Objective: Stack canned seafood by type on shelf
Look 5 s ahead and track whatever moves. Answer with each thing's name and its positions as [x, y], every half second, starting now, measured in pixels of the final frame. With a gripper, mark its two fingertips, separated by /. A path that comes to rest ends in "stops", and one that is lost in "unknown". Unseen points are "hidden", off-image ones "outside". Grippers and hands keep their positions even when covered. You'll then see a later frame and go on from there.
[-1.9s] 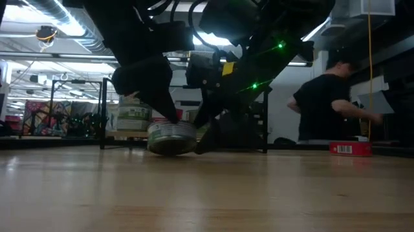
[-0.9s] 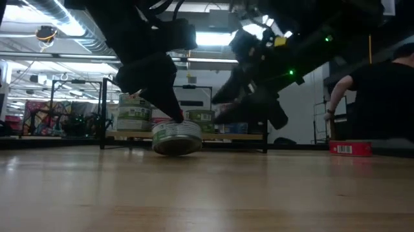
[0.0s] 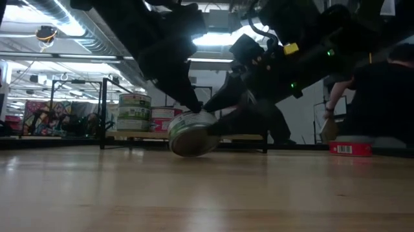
green and white can: [193, 133] [199, 132] [199, 132] [199, 131] [197, 126] [196, 125] [192, 119] [172, 89] [152, 59] [143, 73] [137, 82]
robot's left gripper: [198, 110]/[198, 110] [203, 106]/[203, 106] [202, 106]/[205, 107] [200, 105]/[204, 111] [199, 111]/[198, 123] [197, 113]/[196, 120] [196, 113]/[195, 120] [183, 84]/[183, 91] [155, 52]/[154, 60] [144, 70]/[143, 76] [140, 76]/[140, 82]
robot's right gripper: [208, 133]/[203, 112] [207, 135]/[204, 120] [207, 133]/[204, 122] [206, 132]/[204, 121] [203, 127]/[201, 117] [203, 126]/[201, 116] [202, 126]/[201, 113] [213, 109]/[217, 91] [231, 89]/[232, 72] [236, 92]/[235, 75] [236, 93]/[235, 76]

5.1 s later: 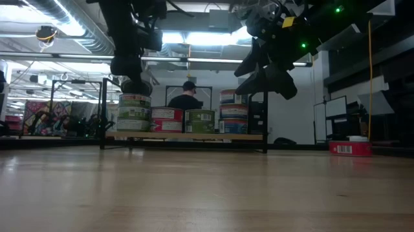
robot's left gripper: [141, 79]/[140, 84] [141, 80]/[140, 86] [141, 79]/[140, 87] [139, 79]/[139, 88] [133, 84]/[136, 91] [133, 85]/[136, 91] [132, 85]/[135, 91] [145, 68]/[149, 73] [163, 50]/[169, 50] [165, 45]/[171, 44] [164, 51]/[170, 50]
robot's right gripper: [236, 93]/[235, 76] [236, 93]/[235, 76] [236, 93]/[235, 76] [236, 93]/[235, 76] [236, 93]/[235, 76] [236, 93]/[235, 76] [242, 99]/[239, 81] [264, 97]/[259, 81] [311, 113]/[308, 106] [325, 127]/[328, 124] [333, 138]/[335, 132]

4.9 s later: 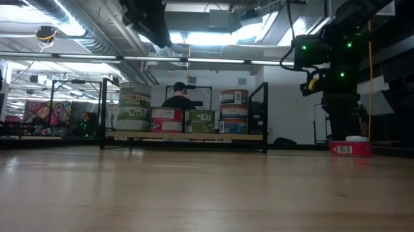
red can: [351, 148] [351, 148] [350, 149] [351, 150] [352, 152] [362, 153] [363, 152] [346, 152] [320, 152] [304, 147] [290, 142]
robot's left gripper: [165, 47]/[171, 46] [162, 56]/[168, 56] [162, 56]/[168, 56] [162, 56]/[168, 56] [167, 53]/[174, 52] [216, 37]/[226, 31] [274, 67]/[289, 65] [275, 84]/[290, 84] [284, 85]/[298, 84] [292, 85]/[300, 89] [285, 104]/[285, 118]
robot's right gripper: [336, 136]/[338, 131] [334, 147]/[337, 141] [335, 150]/[339, 146] [325, 146]/[327, 146] [344, 144]/[335, 145] [394, 152]/[364, 146] [383, 154]/[364, 148] [349, 153]/[348, 152] [334, 146]/[334, 146] [317, 132]/[317, 132] [289, 123]/[289, 123]

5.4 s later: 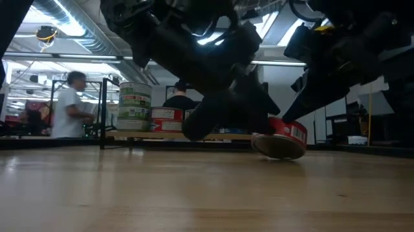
red can: [279, 138] [275, 134] [270, 129] [249, 110] [225, 87] [200, 64] [175, 80] [165, 93] [166, 96] stops
robot's left gripper: [279, 110]/[275, 128] [274, 112]/[270, 131] [269, 114]/[265, 131] [265, 114]/[263, 126] [238, 91]/[238, 104] [208, 59]/[208, 70] [172, 68]/[172, 75] [167, 90]/[166, 98] [169, 93]/[168, 100] [169, 93]/[170, 102] [168, 92]/[169, 104]
robot's right gripper: [285, 121]/[285, 121] [280, 116]/[280, 116] [274, 105]/[274, 105] [274, 101]/[272, 105] [295, 78]/[288, 81] [305, 65]/[299, 68] [308, 62]/[303, 65] stops

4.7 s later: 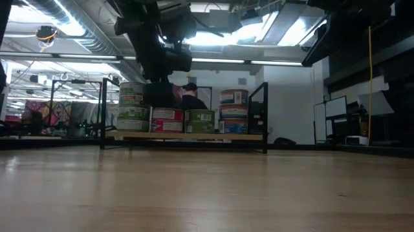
red can: [166, 97] [167, 97] [168, 97] [169, 97] [168, 98] [167, 101] [166, 104] [165, 106] stops
robot's left gripper: [168, 92]/[169, 104] [168, 91]/[169, 104] [174, 86]/[176, 99] [177, 89]/[179, 100] [175, 94]/[176, 104] [180, 92]/[182, 102] [178, 92]/[181, 102] [174, 89]/[177, 99] [175, 79]/[179, 88] [157, 30]/[160, 31] [125, 40]/[125, 40]
robot's right gripper: [308, 62]/[303, 65] [308, 62]/[303, 65] [308, 62]/[303, 65] [308, 62]/[303, 65] [308, 62]/[303, 65] [308, 62]/[303, 65] [308, 62]/[303, 65] [308, 63]/[303, 65] [310, 53]/[304, 57] [327, 34]/[321, 41] [334, 58]/[329, 61]

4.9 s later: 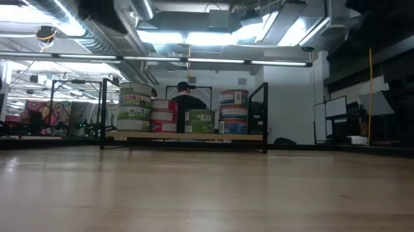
robot's left gripper: [130, 31]/[130, 31] [113, 64]/[113, 64] [114, 49]/[114, 49] [113, 39]/[113, 39] [114, 49]/[114, 49] [115, 58]/[115, 58] [115, 65]/[115, 65] stops
robot's right gripper: [333, 53]/[327, 58] [337, 49]/[336, 50] [335, 25]/[335, 25] [335, 40]/[335, 40] [328, 61]/[328, 62] [315, 86]/[315, 86] [314, 89]/[314, 89] stops

